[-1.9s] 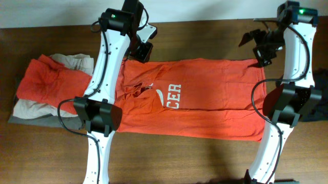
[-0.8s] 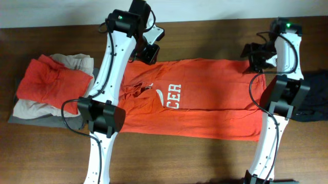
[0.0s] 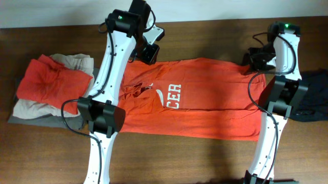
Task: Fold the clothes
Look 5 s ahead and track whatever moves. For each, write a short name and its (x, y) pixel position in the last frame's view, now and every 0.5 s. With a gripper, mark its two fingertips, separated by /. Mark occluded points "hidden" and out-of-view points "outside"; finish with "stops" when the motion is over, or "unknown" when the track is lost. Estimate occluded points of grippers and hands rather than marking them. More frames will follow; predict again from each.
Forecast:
robot's left gripper: (148, 59)/(156, 63) (148, 60)/(156, 64) (148, 60)/(155, 64) (148, 60)/(155, 64) (146, 60)/(154, 64) (146, 61)/(154, 65) (144, 62)/(151, 65) (144, 63)/(151, 66) (141, 62)/(148, 65) (141, 63)/(148, 66) (137, 62)/(144, 65)
robot's right gripper: (242, 66)/(245, 74) (247, 65)/(249, 69) (247, 52)/(250, 65) (241, 60)/(244, 69) (243, 68)/(243, 68) (245, 61)/(245, 62) (245, 59)/(246, 59) (247, 67)/(247, 67) (245, 89)/(245, 89) (247, 99)/(248, 99) (248, 96)/(252, 99)

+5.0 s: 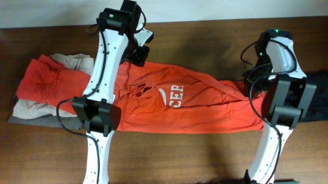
robot's left gripper: (137, 62)/(144, 65) (128, 58)/(136, 60) (67, 26)/(88, 32) (101, 43)/(115, 45) (113, 45)/(127, 48) (113, 45)/(127, 48) (113, 47)/(127, 50) (113, 44)/(129, 49) (145, 65)/(158, 74) (153, 69)/(163, 80) (155, 73)/(162, 80)
robot's right gripper: (248, 96)/(252, 99) (260, 84)/(266, 90) (307, 84)/(318, 104) (263, 77)/(272, 89) (249, 88)/(256, 96) (258, 105)/(259, 107) (260, 85)/(265, 89) (280, 57)/(305, 74) (283, 64)/(306, 87) (281, 69)/(303, 91) (281, 69)/(303, 91)

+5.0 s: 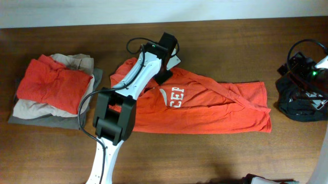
robot's left gripper: (155, 73)/(162, 80) (152, 78)/(152, 78) (145, 73)/(145, 73) (140, 86)/(140, 86) (136, 83)/(141, 90) (152, 71)/(152, 71) (147, 90)/(147, 90) (143, 91)/(143, 91) (143, 91)/(143, 91) (128, 71)/(137, 74) (131, 58)/(133, 58)
robot's right gripper: (281, 69)/(303, 91) (281, 69)/(303, 91) (283, 70)/(306, 92) (283, 70)/(307, 92) (284, 70)/(308, 93) (268, 78)/(289, 95) (249, 93)/(249, 93) (253, 88)/(253, 88) (255, 73)/(255, 73) (279, 68)/(280, 68) (251, 65)/(254, 67)

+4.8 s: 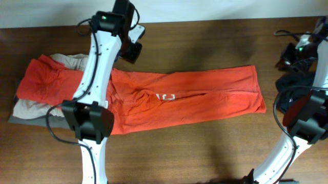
orange T-shirt with white lettering: (177, 99) (177, 99) (188, 97) (198, 95) stops
robot's left gripper: (126, 55)/(134, 59) (134, 63)/(134, 63) (134, 63)/(134, 63) (133, 63)/(136, 64) (135, 70)/(146, 73) (143, 84)/(153, 86) (146, 83)/(153, 85) (141, 77)/(141, 77) (105, 74)/(117, 77) (139, 92)/(148, 91) (143, 92)/(151, 91)
robot's right gripper: (272, 67)/(275, 69) (215, 77)/(216, 77) (224, 85)/(224, 85) (237, 84)/(240, 86) (228, 68)/(241, 75) (233, 61)/(246, 67) (233, 64)/(247, 71) (234, 70)/(248, 76) (257, 85)/(284, 92) (251, 82)/(278, 92) (250, 83)/(276, 94)

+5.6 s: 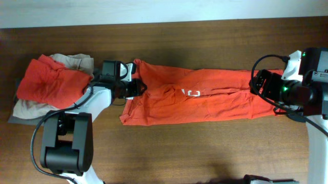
robot's left gripper: (140, 88)/(146, 87) (137, 89)/(145, 88) (144, 87)/(145, 87) (145, 85)/(145, 85) (143, 95)/(143, 95) (142, 104)/(142, 104) (135, 110)/(141, 109) (138, 74)/(138, 74) (128, 91)/(128, 91) (128, 73)/(128, 73) (150, 96)/(150, 96)
robot's right gripper: (250, 83)/(276, 94) (250, 83)/(276, 94) (250, 83)/(276, 93) (250, 82)/(276, 93) (251, 83)/(277, 94) (251, 82)/(277, 93) (251, 81)/(277, 92) (247, 82)/(271, 92) (244, 83)/(267, 93) (244, 82)/(268, 93) (238, 86)/(238, 86)

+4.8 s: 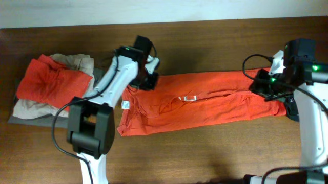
orange T-shirt with white lettering: (197, 101) (197, 101) (186, 99) (177, 95) (177, 95) (177, 95) (175, 96) (175, 96) (175, 96) (179, 96) (176, 96)
robot's left gripper: (150, 89)/(150, 89) (148, 98)/(148, 98) (136, 94)/(136, 94) (127, 91)/(127, 91) (127, 90)/(131, 91) (127, 90)/(131, 91) (127, 90)/(131, 91) (127, 90)/(131, 91) (127, 90)/(131, 90) (128, 89)/(131, 89) (123, 62)/(132, 63)
robot's right gripper: (249, 89)/(253, 91) (197, 86)/(197, 86) (218, 91)/(219, 91) (250, 82)/(263, 90) (255, 84)/(264, 93) (241, 81)/(247, 88) (242, 91)/(245, 94) (252, 88)/(264, 95) (238, 91)/(249, 95) (253, 99)/(253, 100) (270, 83)/(270, 83)

